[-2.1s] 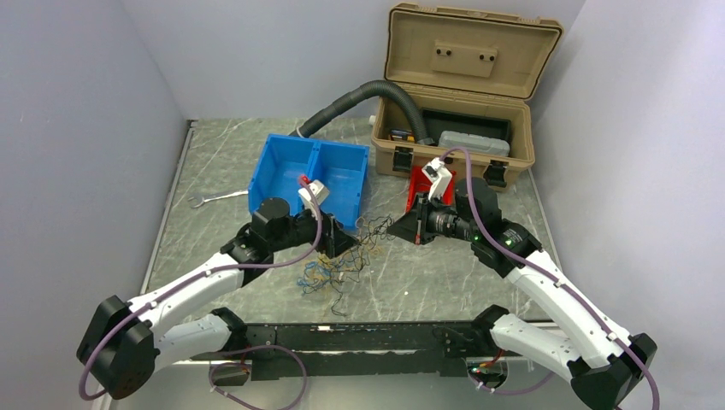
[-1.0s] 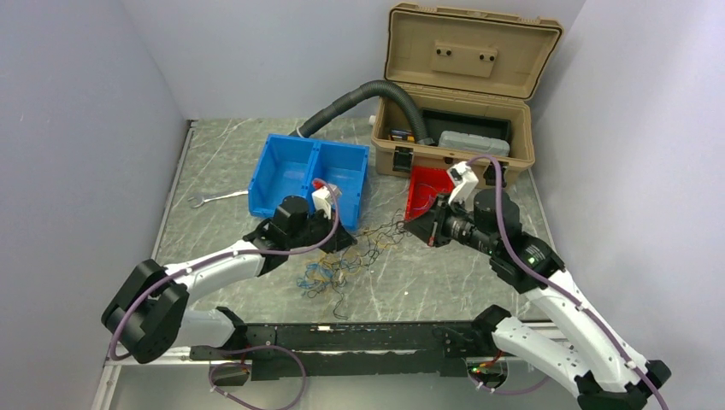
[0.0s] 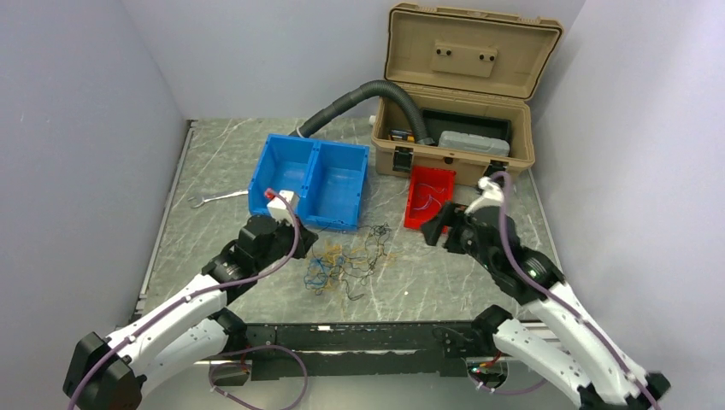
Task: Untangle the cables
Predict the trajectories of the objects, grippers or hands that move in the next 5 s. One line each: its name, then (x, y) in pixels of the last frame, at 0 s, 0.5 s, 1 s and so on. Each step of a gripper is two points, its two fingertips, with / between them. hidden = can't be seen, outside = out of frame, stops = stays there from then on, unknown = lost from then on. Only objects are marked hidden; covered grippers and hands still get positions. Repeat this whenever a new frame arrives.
black cable: (366, 254) (362, 261) (356, 253) (353, 229) (322, 229) (300, 233) (326, 252) (330, 270) (329, 260) stops
black cable: (347, 270) (345, 267) (338, 254) (325, 240) (299, 237) (282, 240) (313, 258) (316, 275) (314, 262) (309, 253) (300, 245)
short black cable: (352, 276) (351, 275) (347, 266) (333, 260) (313, 251) (288, 252) (323, 270) (327, 288) (328, 282) (328, 282) (324, 276)
blue cable: (321, 271) (321, 270) (322, 268) (316, 265) (304, 258) (269, 265) (309, 278) (313, 290) (307, 277) (303, 274) (299, 266)
yellow cable: (339, 263) (339, 263) (338, 266) (341, 262) (345, 255) (297, 268) (321, 281) (319, 299) (316, 292) (314, 291) (312, 285)
robot's left gripper: (316, 235)/(316, 235) (331, 232)/(331, 232) (331, 211)/(331, 211) (294, 203)/(294, 203) (274, 208)/(274, 208) (276, 215)/(276, 215) (305, 226)/(305, 226) (309, 226)/(309, 226) (309, 222)/(309, 222) (299, 212)/(299, 212) (286, 210)/(286, 210)
robot's right gripper: (421, 226)/(447, 231) (367, 245)/(395, 235) (349, 225)/(369, 202) (385, 183)/(385, 183) (443, 164)/(451, 164) (413, 205)/(441, 203) (356, 239)/(378, 231) (328, 263)/(349, 250) (344, 246)/(366, 240) (327, 266)/(351, 263) (327, 261)/(331, 261)

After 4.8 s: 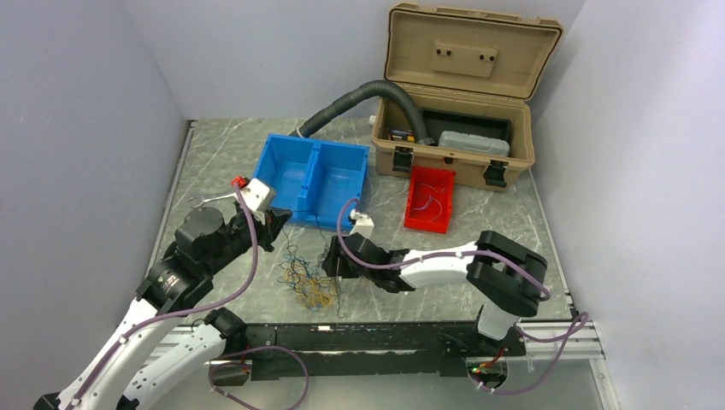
black cable: (324, 261) (337, 261) (405, 250) (465, 240) (462, 238) (417, 246) (387, 251) (385, 251) (380, 249) stops
black cable: (306, 251) (291, 235) (281, 230) (268, 224) (277, 224) (286, 230) stops
short black cable: (326, 283) (321, 264) (320, 248) (320, 236) (328, 250) (335, 257) stops
blue cable: (301, 273) (295, 255) (310, 245) (326, 238) (335, 251) (318, 260) (306, 264) stops
yellow cable: (312, 289) (313, 278) (313, 261) (316, 250) (323, 263) (318, 267) (314, 268) stops
robot's left gripper: (291, 211)/(291, 211) (254, 203)/(254, 203) (216, 207)/(216, 207) (204, 208)/(204, 208) (242, 203)/(242, 203) (266, 205)/(266, 205) (268, 206)/(268, 206) (267, 206)/(267, 206) (266, 206)/(266, 206) (260, 205)/(260, 205) (252, 204)/(252, 204)
robot's right gripper: (323, 265)/(339, 264) (356, 250)/(356, 250) (460, 231)/(460, 231) (503, 231)/(503, 231) (487, 230)/(488, 231) (459, 227)/(464, 228) (410, 239)/(438, 252) (394, 250)/(416, 273) (395, 240)/(409, 257) (429, 232)/(430, 233) (419, 219)/(435, 242)

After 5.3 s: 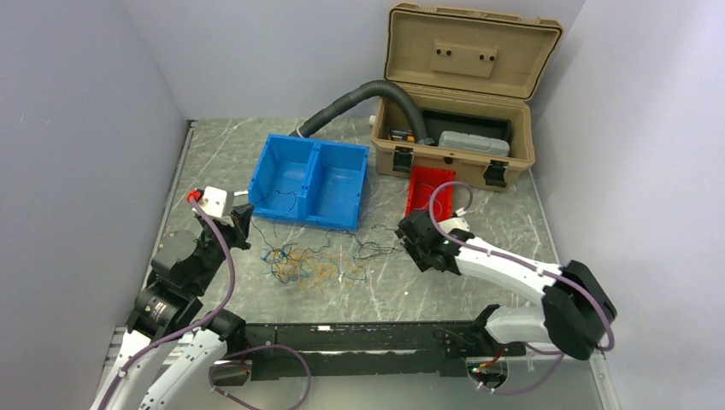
black cable: (378, 246) (426, 231) (476, 216) (518, 201) (488, 192) (458, 183) (443, 180) (469, 186) (477, 198) (381, 194) (343, 187)
black cable: (284, 231) (288, 230) (291, 229) (298, 229) (327, 234) (356, 239) (370, 239) (359, 240) (335, 252) (316, 251) (306, 247)
short black cable: (339, 259) (340, 257) (341, 255) (343, 253) (349, 258) (355, 263) (358, 264) (356, 263) (350, 265) (343, 267) (342, 267)
blue cable: (301, 261) (308, 257) (315, 254) (323, 251) (337, 257) (351, 262) (358, 264) (358, 262) (355, 262) (351, 263) (349, 264)
yellow cable: (308, 267) (314, 263) (321, 259) (327, 255) (336, 260) (344, 264) (349, 265) (349, 264) (348, 263) (344, 263) (342, 264)
robot's left gripper: (252, 204)/(252, 204) (252, 204)/(252, 204) (238, 205)/(238, 205) (237, 208)/(241, 208) (300, 217)/(319, 235) (361, 218)/(375, 244) (391, 198)/(404, 220) (375, 231)/(375, 231) (308, 255)/(308, 255) (274, 259)/(274, 259) (263, 251)/(263, 251)
robot's right gripper: (400, 232)/(415, 254) (405, 238)/(405, 238) (478, 192)/(478, 192) (548, 185)/(548, 185) (455, 173)/(456, 173) (447, 162)/(447, 162) (444, 163)/(445, 163) (475, 169)/(475, 169) (506, 182)/(507, 182) (374, 173)/(375, 173) (323, 145)/(347, 142)

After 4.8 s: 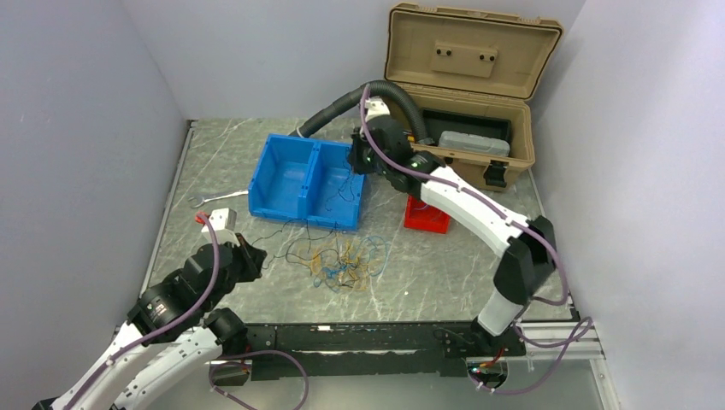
black cable: (308, 248) (304, 246) (302, 245) (300, 246) (286, 238) (253, 230) (258, 241) (251, 241) (259, 225) (276, 225) (278, 234)
short black cable: (342, 267) (342, 267) (342, 267) (342, 268) (350, 262) (336, 261) (303, 269) (296, 274) (342, 253) (388, 227) (406, 248)
blue cable: (350, 264) (348, 264) (343, 266) (337, 268) (354, 265) (348, 269) (309, 281) (307, 283) (363, 263) (426, 249) (454, 255)
yellow cable: (342, 264) (342, 264) (340, 266) (339, 268) (351, 264) (349, 259) (318, 264) (315, 268) (350, 253) (420, 246) (442, 253)
robot's left gripper: (264, 252)/(264, 252) (262, 244)/(262, 244) (262, 234)/(262, 234) (261, 234)/(261, 234) (229, 222)/(229, 222) (187, 212)/(187, 212) (212, 208)/(212, 208) (210, 207)/(210, 207) (194, 207)/(194, 207) (189, 210)/(189, 210) (174, 221)/(174, 221)
robot's right gripper: (349, 159)/(349, 159) (329, 175)/(353, 168) (342, 254)/(360, 240) (334, 268)/(348, 262) (352, 252)/(352, 252) (416, 249)/(420, 249) (359, 271)/(388, 262) (293, 291)/(321, 273) (351, 263)/(351, 263) (449, 240)/(449, 240) (492, 256)/(492, 256)

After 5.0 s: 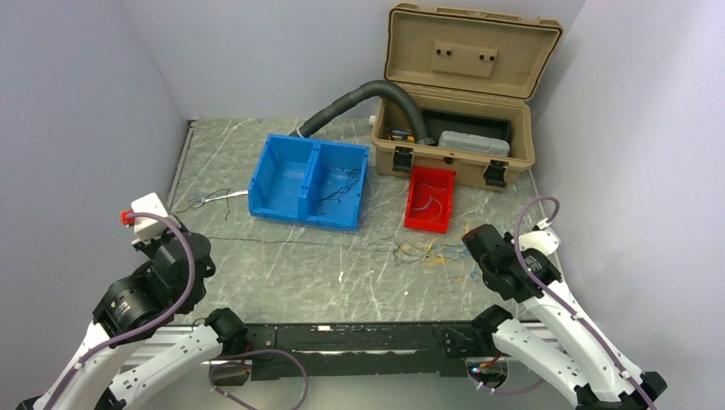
black cable: (278, 234) (282, 238) (287, 237) (285, 232) (277, 231) (270, 233) (266, 237) (253, 242) (224, 251) (259, 239) (285, 186)
short black cable: (408, 250) (394, 253) (387, 257) (383, 259) (383, 259) (383, 259) (383, 259) (400, 258) (426, 272) (420, 273) (407, 283)
blue cable: (457, 256) (464, 255) (466, 260) (469, 254) (469, 254) (469, 254) (469, 254) (468, 254) (467, 255) (455, 267) (451, 270)
yellow cable: (444, 254) (449, 256) (453, 260) (459, 267) (459, 267) (459, 267) (459, 267) (457, 260) (453, 252) (451, 259) (452, 266)
robot's left gripper: (172, 223)/(172, 223) (172, 235)/(172, 235) (229, 210)/(229, 210) (220, 208)/(220, 208) (201, 213)/(201, 213) (195, 217)/(195, 217) (189, 220)/(189, 220) (174, 227)/(174, 227) (175, 227)/(175, 227) (218, 198)/(218, 198) (248, 125)/(248, 125)
robot's right gripper: (495, 256)/(495, 257) (509, 257)/(509, 257) (428, 236)/(457, 242) (378, 243)/(405, 248) (365, 251)/(379, 267) (355, 249)/(363, 265) (359, 252)/(359, 252) (412, 242)/(412, 242) (490, 263)/(490, 263) (450, 233)/(466, 244) (423, 231)/(453, 237)

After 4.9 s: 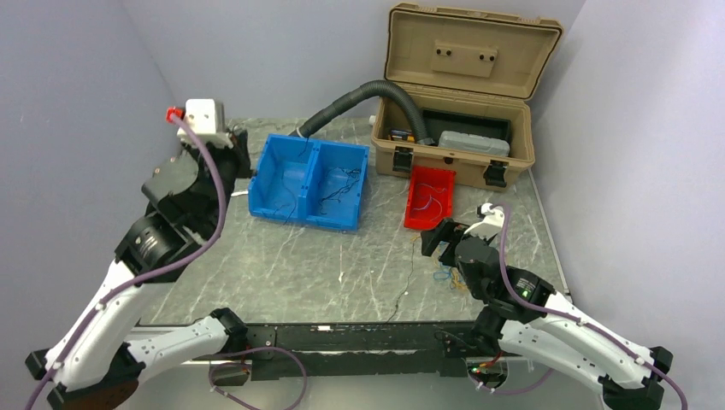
black cable: (281, 193) (316, 134) (333, 161) (337, 189) (338, 190) hidden (338, 183) stops
robot's left gripper: (245, 130)/(245, 130) (287, 87)/(287, 87) (305, 136)/(305, 136) (311, 170)/(311, 170) (314, 180)/(338, 185) (340, 200)/(370, 212) (390, 257)/(413, 272) (406, 280)/(421, 290) (416, 288)/(416, 288) (399, 267)/(399, 267) (386, 262)/(409, 280)
robot's right gripper: (423, 231)/(453, 238) (423, 226)/(453, 231) (422, 225)/(452, 230) (423, 228)/(454, 232) (418, 237)/(451, 241) (423, 242)/(455, 250) (466, 229)/(496, 249) (470, 229)/(500, 249) (465, 229)/(493, 248) (438, 243)/(466, 257) (448, 236)/(473, 255)

